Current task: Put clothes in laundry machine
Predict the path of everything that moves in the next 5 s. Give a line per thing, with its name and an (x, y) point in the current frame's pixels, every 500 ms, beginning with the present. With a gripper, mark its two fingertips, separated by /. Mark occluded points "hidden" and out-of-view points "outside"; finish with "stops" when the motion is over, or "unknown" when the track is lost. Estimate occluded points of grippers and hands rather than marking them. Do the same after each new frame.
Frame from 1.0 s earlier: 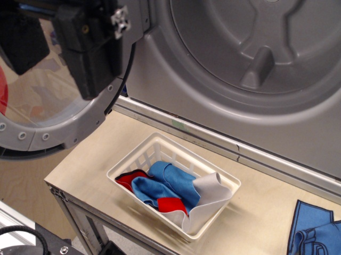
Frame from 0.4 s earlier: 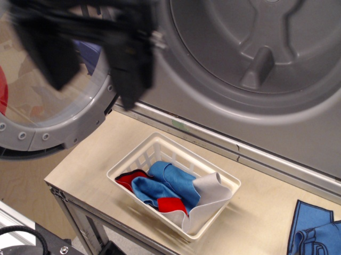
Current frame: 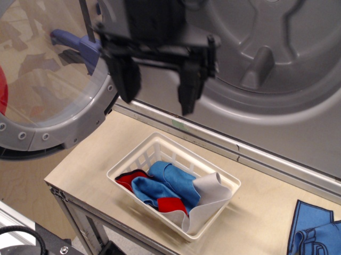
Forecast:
blue cloth: (166, 185) (166, 185) (166, 185) (166, 185) (166, 186) (165, 187) (164, 188) (157, 168) (151, 149) (172, 108) (200, 73)
red cloth with black trim: (136, 182) (136, 182) (136, 182) (136, 182) (136, 182) (136, 182) (136, 182) (136, 166) (136, 151) (156, 111) (185, 75)
white cloth with red patches: (200, 204) (200, 204) (200, 204) (200, 204) (200, 203) (200, 202) (200, 201) (195, 165) (189, 130) (208, 87) (235, 55)
black robot gripper: (128, 102)/(186, 115) (140, 151)/(189, 166) (152, 178)/(197, 194) (163, 199)/(206, 217) (162, 199)/(204, 218) (158, 194)/(198, 212) (154, 190)/(192, 207) (154, 159)/(179, 168) (154, 127)/(166, 130) (174, 85)/(186, 87) (202, 50)/(213, 52)

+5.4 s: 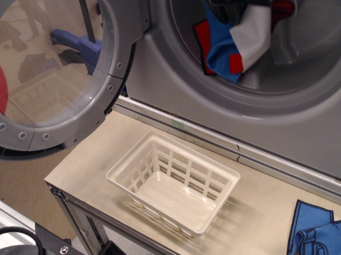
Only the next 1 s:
blue cloth: (222, 45) (223, 51) (224, 54)
white cloth with red patches: (257, 29) (257, 38) (258, 44)
black robot gripper: (224, 23)/(235, 24) (219, 28)/(237, 32) (215, 32)/(238, 36)

